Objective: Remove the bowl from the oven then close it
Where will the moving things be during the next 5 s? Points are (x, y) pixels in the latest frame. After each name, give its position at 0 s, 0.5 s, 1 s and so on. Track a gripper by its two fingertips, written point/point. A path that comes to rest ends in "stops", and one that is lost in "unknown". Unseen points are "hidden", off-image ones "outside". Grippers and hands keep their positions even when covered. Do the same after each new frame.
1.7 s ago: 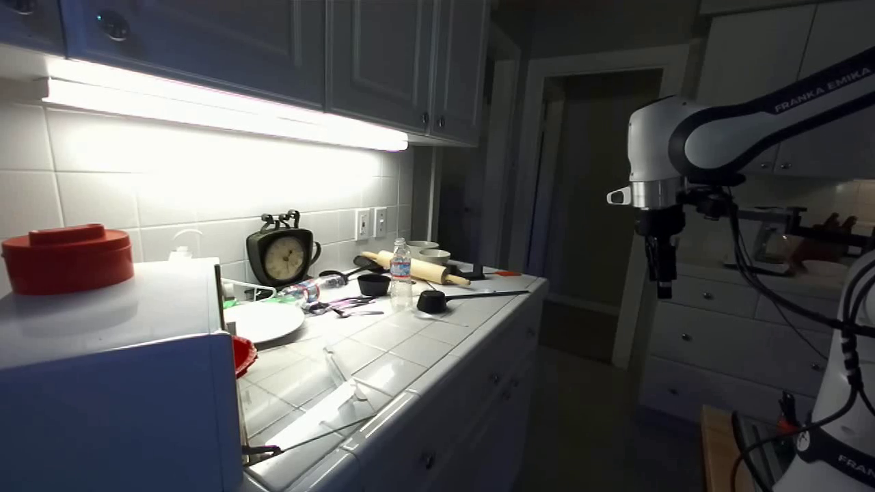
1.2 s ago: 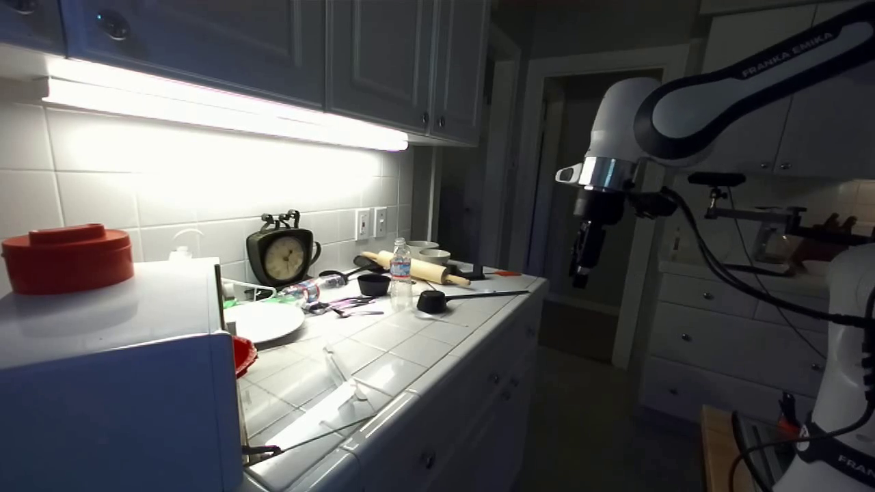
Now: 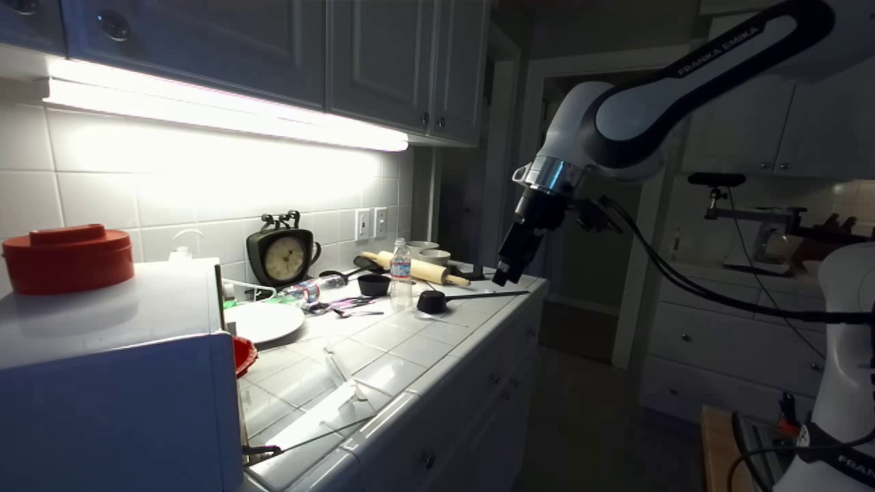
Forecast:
gripper: (512, 280)/(499, 283) (456, 285)/(432, 283) (402, 295)/(375, 291) (382, 301)/(355, 297) (378, 298)/(346, 290) (363, 318)/(321, 306) (327, 337)/(280, 324) (301, 352)/(251, 337) (282, 354)/(239, 341) (272, 354)/(234, 342) (256, 361)/(231, 354)

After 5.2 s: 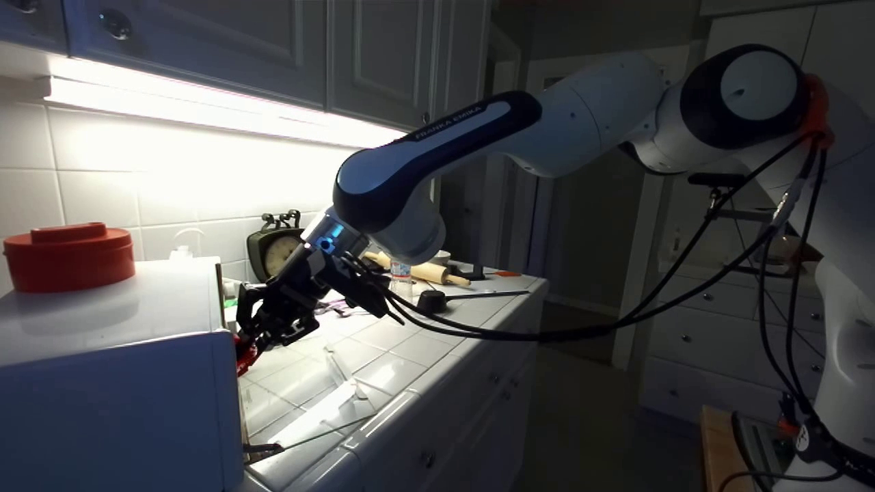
red bowl: (211, 359) (213, 362) (218, 354) (232, 345) (250, 338) (268, 330) (298, 317) (334, 313) (368, 317) (382, 324) (389, 333)
gripper: (246, 362)/(234, 359) (240, 363)/(239, 363) (244, 355)/(242, 355) (257, 345)/(256, 344) (284, 326)/(283, 326) (307, 323)/(306, 323) (334, 313)/(333, 312) (365, 310)/(365, 310) (400, 314)/(399, 314) (413, 324)/(412, 323) (424, 331)/(412, 323)

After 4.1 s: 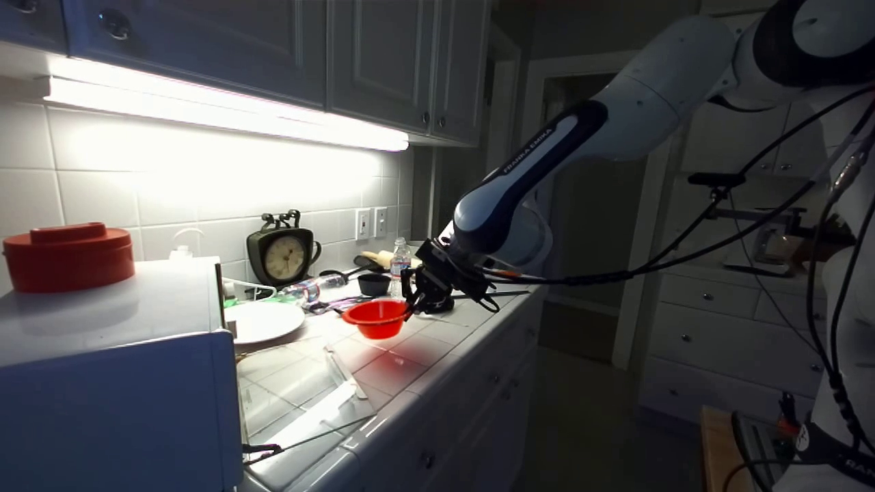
red bowl: (377, 318) (384, 327) (391, 335) stops
gripper: (405, 317)/(404, 317) (416, 326)/(414, 325) (426, 332)/(410, 320) (422, 323)/(388, 296) (388, 347)/(343, 319) (399, 382)/(352, 367) (389, 394)/(343, 384) (371, 400)/(325, 385) (361, 402)/(316, 382) (360, 403)/(316, 379) (354, 411)/(321, 393)

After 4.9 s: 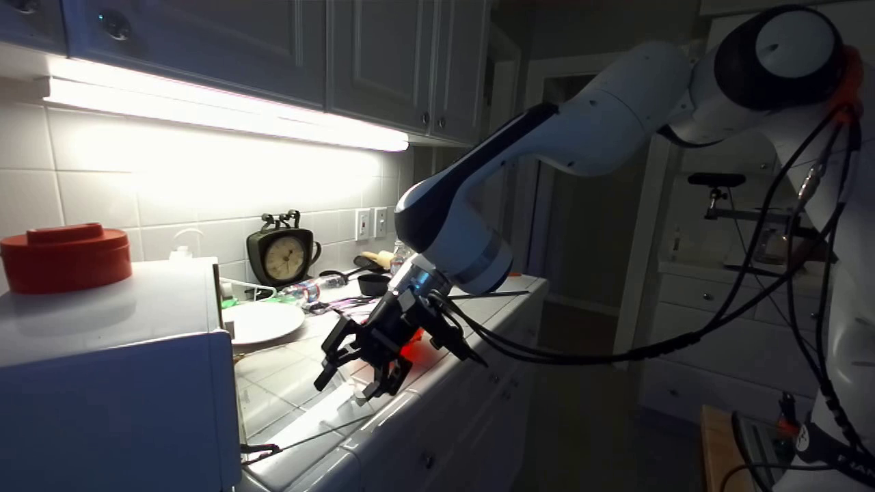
glass oven door: (295, 396) (295, 391) (294, 386) (293, 381) (289, 376) (285, 371) (281, 367) (278, 363) (276, 361) (274, 360) (268, 355)
gripper: (356, 409)/(319, 389) (338, 410)/(323, 402) (332, 405)/(314, 395) (331, 399)/(299, 380) (327, 388)/(289, 364) (323, 380)/(286, 357) (321, 375)/(286, 354) (320, 366)/(288, 350) (322, 361)/(291, 348) (323, 356)/(297, 348) (311, 347)/(286, 340)

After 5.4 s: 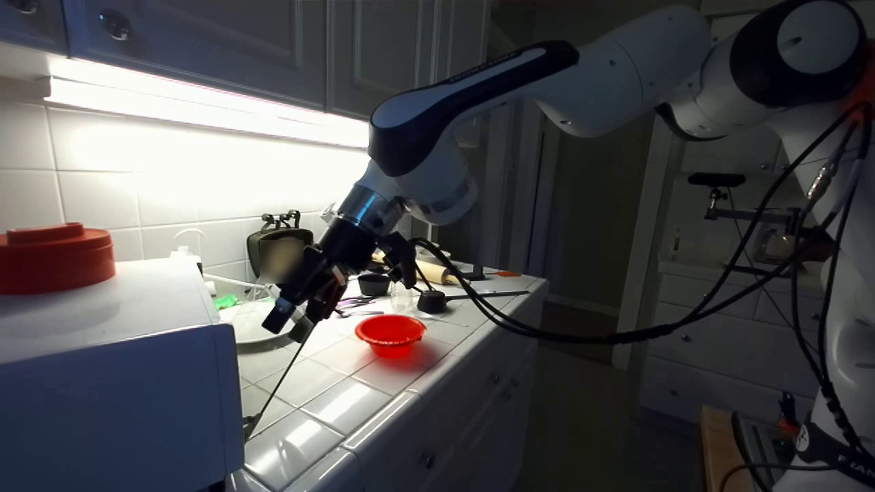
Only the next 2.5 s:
glass oven door: (261, 351) (253, 350) (239, 352) (224, 355) stops
gripper: (296, 341)/(270, 333) (285, 340)/(261, 337) (269, 341)/(246, 341) (261, 344)/(237, 345) (273, 314)/(233, 316) (318, 288)/(271, 293)

